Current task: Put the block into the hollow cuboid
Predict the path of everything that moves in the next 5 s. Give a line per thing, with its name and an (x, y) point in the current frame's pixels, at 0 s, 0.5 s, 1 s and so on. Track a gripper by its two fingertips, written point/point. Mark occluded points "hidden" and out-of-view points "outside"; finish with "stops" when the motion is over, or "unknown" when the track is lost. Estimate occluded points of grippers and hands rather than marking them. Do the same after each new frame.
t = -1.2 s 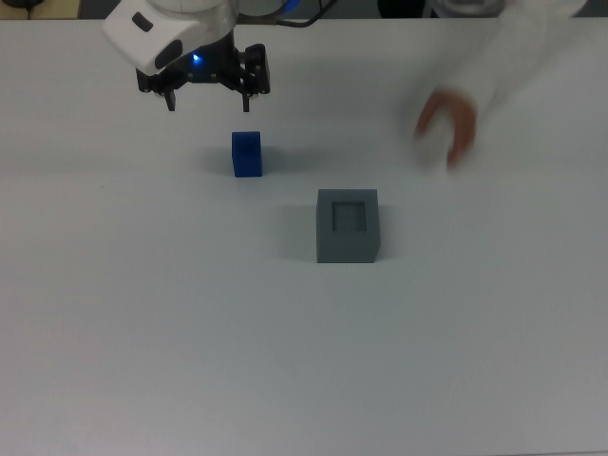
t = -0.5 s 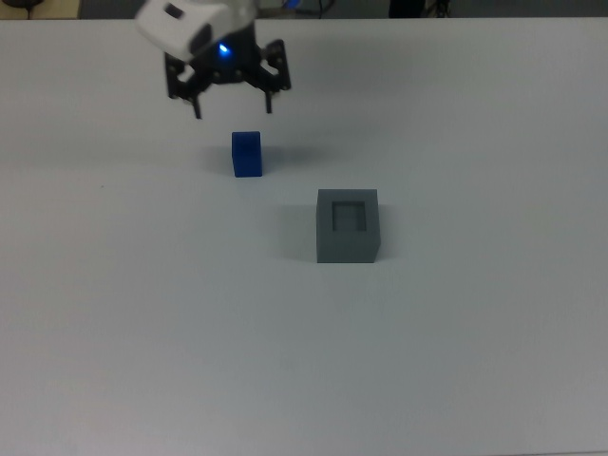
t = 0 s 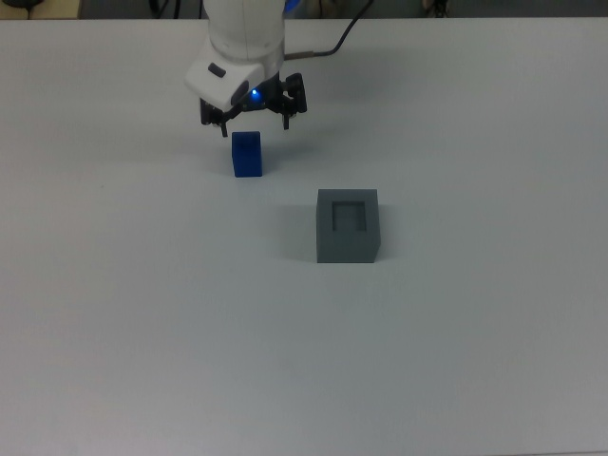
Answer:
blue block: (247, 154) (247, 154) (247, 155) (263, 159) (325, 176) (358, 206) (350, 201) stops
gripper: (229, 132)/(285, 125) (224, 143)/(276, 136) (232, 145)/(261, 141) (238, 142)/(270, 138) (311, 166)/(345, 159) (339, 189)/(373, 184) (333, 182)/(366, 177) (330, 183)/(362, 179) (323, 185)/(365, 181) (253, 156)/(318, 158) (186, 122)/(253, 129)

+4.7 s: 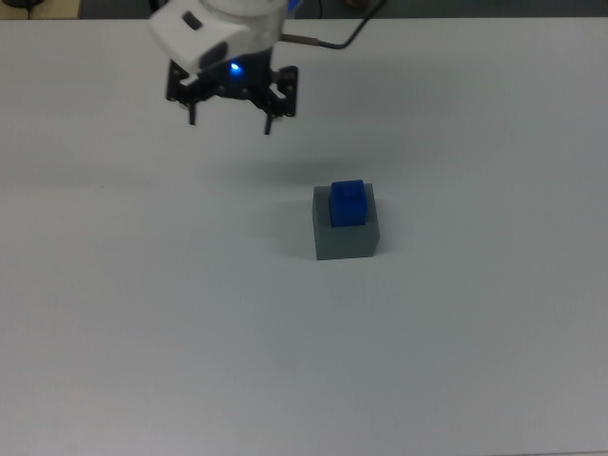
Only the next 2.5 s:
gripper: (198, 121)/(266, 129) (200, 130)/(266, 135) (211, 136)/(276, 140) (211, 138)/(276, 142) (205, 139)/(269, 142) (209, 140)/(270, 142)

